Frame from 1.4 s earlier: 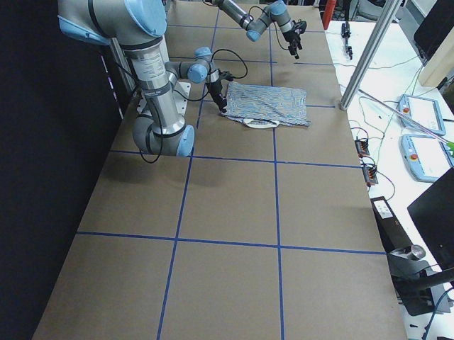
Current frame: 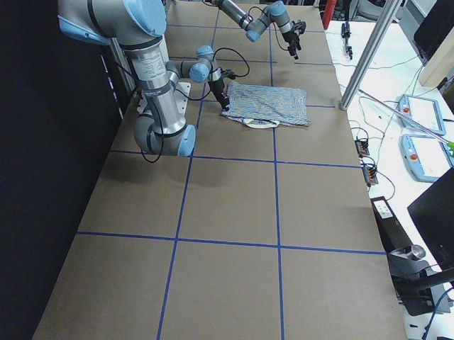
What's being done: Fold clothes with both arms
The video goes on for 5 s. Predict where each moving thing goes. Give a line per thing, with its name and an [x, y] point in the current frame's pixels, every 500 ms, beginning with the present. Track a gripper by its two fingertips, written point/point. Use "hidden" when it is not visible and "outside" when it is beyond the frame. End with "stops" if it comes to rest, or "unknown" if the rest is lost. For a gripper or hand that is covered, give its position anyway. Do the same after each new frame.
robot's right gripper: [224, 109]/[228, 111] [226, 110]/[227, 111] [227, 111]/[227, 111] [223, 120]/[223, 120] [218, 121]/[221, 123] [230, 107]/[236, 113] [241, 111]/[245, 116] [242, 116]/[244, 119] [242, 119]/[242, 119] [242, 122]/[242, 122] [240, 129]/[240, 129]

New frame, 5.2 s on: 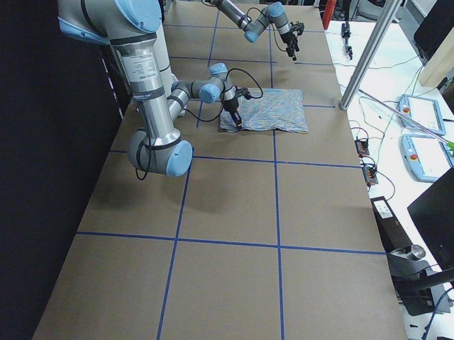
robot's left gripper: [297, 53]/[294, 62] [293, 54]/[291, 61] [273, 58]/[272, 62] [242, 71]/[244, 75] [230, 83]/[232, 86] [230, 86]/[232, 89] [230, 87]/[232, 90] stops
robot's right gripper: [240, 129]/[241, 129] [241, 112]/[246, 120] [241, 105]/[242, 120] [245, 105]/[242, 122] [246, 105]/[243, 122] [246, 106]/[243, 122] [246, 106]/[243, 122] [246, 106]/[243, 122] [246, 106]/[243, 123] [244, 105]/[239, 116] [237, 109]/[231, 118]

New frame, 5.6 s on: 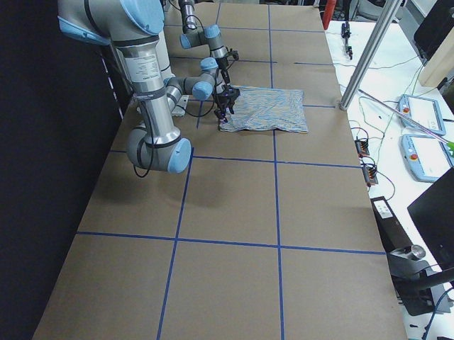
striped shirt: [263, 110] [263, 110] [263, 110] [263, 110] [264, 110] [264, 109] [264, 108] [253, 102] [238, 97] [243, 100] [245, 101]
robot's left gripper: [229, 90]/[229, 90] [228, 90]/[229, 90] [228, 90]/[228, 90] [228, 90]/[228, 90] [228, 90]/[228, 90] [228, 90]/[228, 90] [228, 88]/[228, 88] [221, 67]/[221, 67] [215, 54]/[215, 54] [234, 63]/[234, 63] [250, 70]/[250, 70]
robot's right gripper: [232, 115]/[226, 122] [230, 116]/[224, 123] [229, 118]/[224, 124] [229, 119]/[224, 124] [228, 120]/[225, 124] [228, 118]/[227, 120] [228, 116]/[228, 117] [222, 98]/[222, 98] [215, 86]/[215, 86] [233, 91]/[233, 92] [251, 99]/[251, 99]

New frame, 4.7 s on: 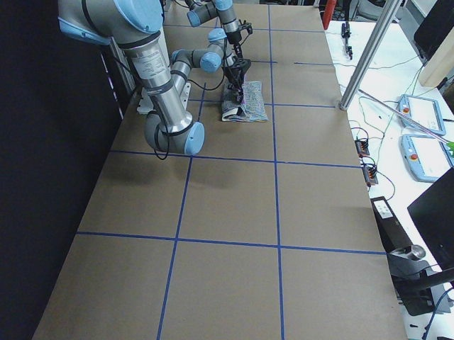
robot's left gripper: [242, 66]/[242, 66] [254, 72]/[254, 73] [256, 75]/[256, 75] [263, 62]/[262, 68] stops
robot's right gripper: [243, 95]/[242, 95] [254, 101]/[254, 101] [255, 102]/[255, 103] [257, 91]/[254, 98] [248, 94]/[248, 103] [247, 101]/[248, 109] [247, 98]/[248, 107] [245, 100]/[246, 108] [252, 105]/[255, 113] [272, 110]/[275, 117] [270, 100]/[273, 109]

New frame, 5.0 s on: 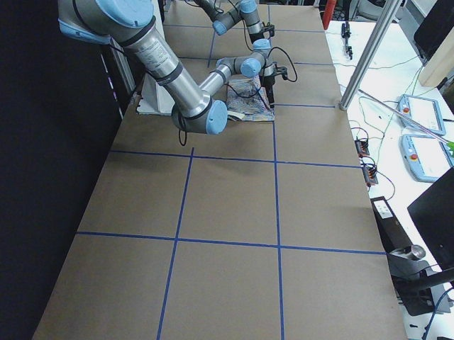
robot's left gripper: [264, 59]/[263, 66] [264, 59]/[263, 66] [264, 60]/[263, 67] [264, 60]/[263, 67] [263, 61]/[262, 68] [252, 72]/[251, 80] [248, 79]/[248, 87] [265, 78]/[266, 87] [285, 67]/[285, 77] [285, 62]/[283, 71] [284, 61]/[282, 69]
robot's right gripper: [270, 100]/[272, 109] [253, 98]/[254, 106] [247, 103]/[249, 111] [260, 108]/[262, 115] [279, 112]/[282, 119] [285, 101]/[288, 110] [284, 100]/[287, 109] [283, 102]/[286, 111] [281, 103]/[284, 113] [266, 97]/[267, 108] [238, 94]/[236, 105]

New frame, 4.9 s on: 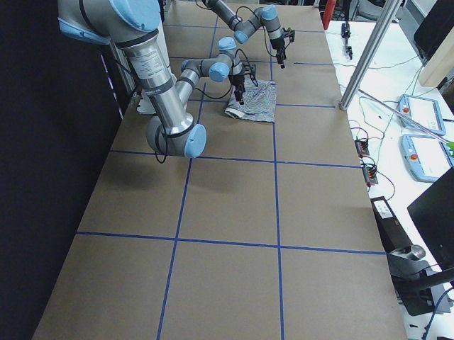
robot's left gripper: [284, 62]/[282, 70] [284, 61]/[282, 69] [283, 61]/[282, 69] [281, 57]/[279, 65] [270, 28]/[266, 36] outside/[261, 9] outside outside/[250, 1] stops
robot's right gripper: [244, 94]/[243, 105] [230, 101]/[228, 112] [228, 103]/[226, 114] [237, 96]/[236, 108] [265, 107]/[270, 120] [257, 168]/[265, 187] [232, 205]/[234, 228] [232, 208]/[232, 232] [233, 207]/[232, 232] [233, 207]/[233, 232] [234, 211]/[234, 235]

